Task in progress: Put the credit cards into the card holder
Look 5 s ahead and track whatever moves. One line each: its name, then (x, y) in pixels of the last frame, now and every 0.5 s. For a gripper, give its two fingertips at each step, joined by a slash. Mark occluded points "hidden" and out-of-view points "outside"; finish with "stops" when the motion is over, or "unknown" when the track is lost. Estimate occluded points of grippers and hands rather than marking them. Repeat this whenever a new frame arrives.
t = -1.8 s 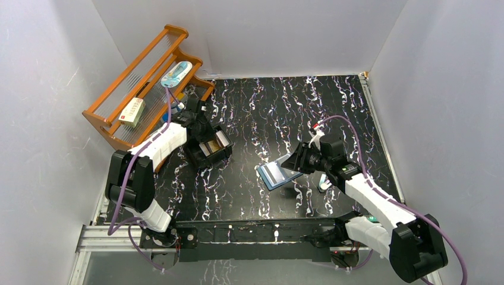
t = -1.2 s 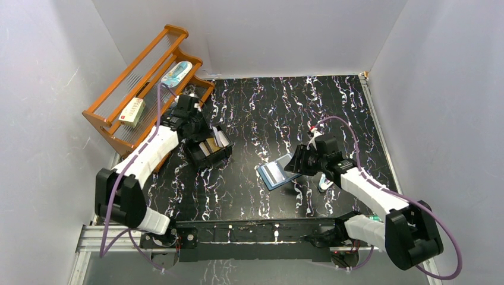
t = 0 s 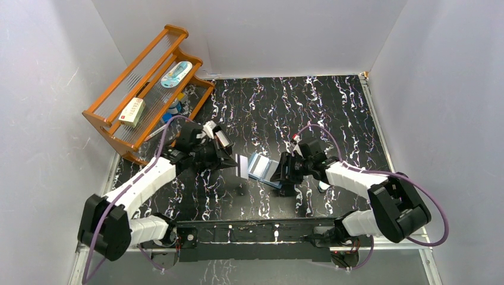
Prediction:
grey credit card with black stripe: (242, 166) (254, 166) stops
robot's left gripper: (237, 164)/(237, 164) (251, 162)/(252, 162) (251, 163)/(252, 163) (251, 164)/(251, 164) (251, 160)/(252, 160) (253, 159)/(254, 159) (253, 157)/(254, 157) (252, 159)/(252, 159) stops
robot's right gripper: (271, 179)/(280, 181) (278, 174)/(286, 176) (274, 168)/(281, 169) (277, 167)/(284, 169) (276, 167)/(284, 169) stops

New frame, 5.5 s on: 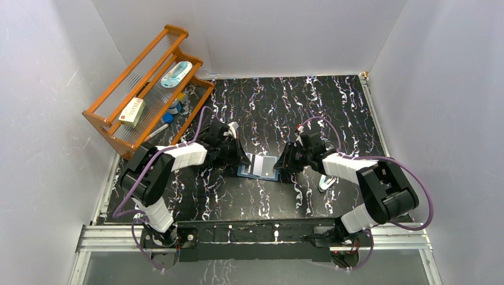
blue card holder: (258, 167) (258, 167) (258, 167) (259, 166) (258, 168) (258, 169) (258, 169) (257, 171) (259, 176) stops
grey credit card with black stripe: (255, 165) (255, 165) (257, 165) (257, 164) (260, 166) (261, 167) (260, 169) (260, 170) (261, 173) stops
robot's left gripper: (250, 163)/(251, 163) (249, 162)/(249, 162) (250, 164)/(251, 164) (251, 160)/(252, 160) (254, 163)/(255, 163) (254, 163)/(254, 163) (253, 164)/(254, 163) (253, 168)/(258, 166) (257, 170)/(262, 168) (264, 170)/(265, 170) (257, 169)/(258, 169)
robot's right gripper: (274, 167)/(280, 169) (274, 167)/(280, 169) (274, 167)/(280, 169) (274, 167)/(280, 169) (274, 167)/(280, 169) (275, 168)/(281, 171) (273, 170)/(279, 173) (274, 172)/(279, 174) (274, 175)/(280, 177) stops

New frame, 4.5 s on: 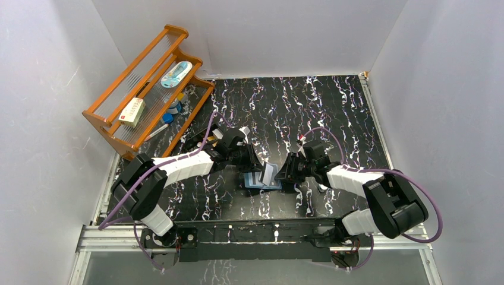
blue card holder: (263, 177) (260, 176) (260, 175) (260, 173) (263, 173) (257, 179) (257, 179) (257, 179) (255, 179) (252, 181) (249, 184)
grey credit card with black stripe: (267, 174) (264, 173) (262, 173) (262, 171) (269, 172) (266, 178) (267, 178) (267, 178) (265, 178) (261, 179) (257, 181)
robot's left gripper: (262, 170)/(264, 169) (260, 169)/(260, 169) (255, 168)/(256, 168) (256, 167)/(257, 167) (262, 171)/(265, 170) (256, 177)/(264, 174) (239, 177)/(253, 174) (231, 183)/(245, 179) stops
robot's right gripper: (275, 177)/(281, 179) (275, 177)/(281, 179) (275, 177)/(280, 179) (274, 177)/(279, 179) (274, 177)/(279, 179) (274, 183)/(279, 184) (274, 168)/(282, 167) (274, 176)/(279, 169) (273, 180)/(275, 176) (270, 179)/(270, 179) (265, 176)/(265, 176)

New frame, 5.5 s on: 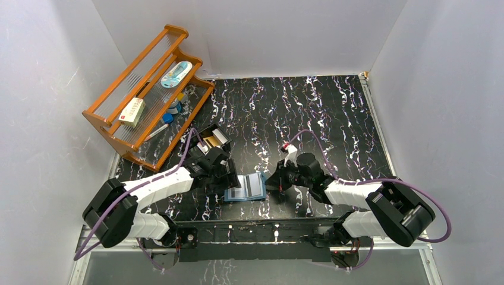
blue card holder: (245, 187) (245, 187) (249, 186) (254, 186) stops
robot's left gripper: (223, 191)/(240, 185) (222, 192)/(239, 186) (231, 190)/(246, 183) (248, 180)/(261, 174) (253, 182)/(258, 180) (252, 183)/(256, 182) (251, 184)/(255, 183) (250, 183)/(254, 183) (251, 183)/(254, 182) (251, 183)/(255, 182) (244, 179)/(252, 177)

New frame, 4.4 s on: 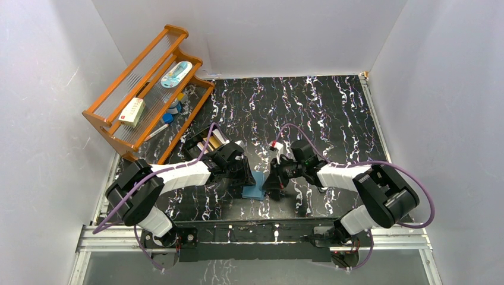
robot's right gripper: (262, 187)/(262, 186) (260, 184)/(261, 184) (260, 184)/(260, 183) (257, 181)/(258, 180) (256, 183)/(257, 183) (257, 178)/(257, 177) (261, 179)/(262, 178) (270, 180)/(277, 178) (268, 174)/(274, 176) (268, 177)/(273, 179) (265, 184)/(269, 185)

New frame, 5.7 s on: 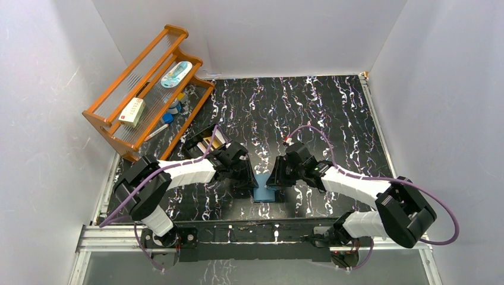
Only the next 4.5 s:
robot's left gripper: (254, 187)/(258, 186) (254, 188)/(259, 186) (255, 188)/(259, 186) (256, 188)/(260, 186) (254, 185)/(260, 183) (259, 179)/(262, 179) (262, 180)/(265, 179) (262, 180)/(265, 179) (262, 180)/(266, 179) (255, 181)/(260, 179)

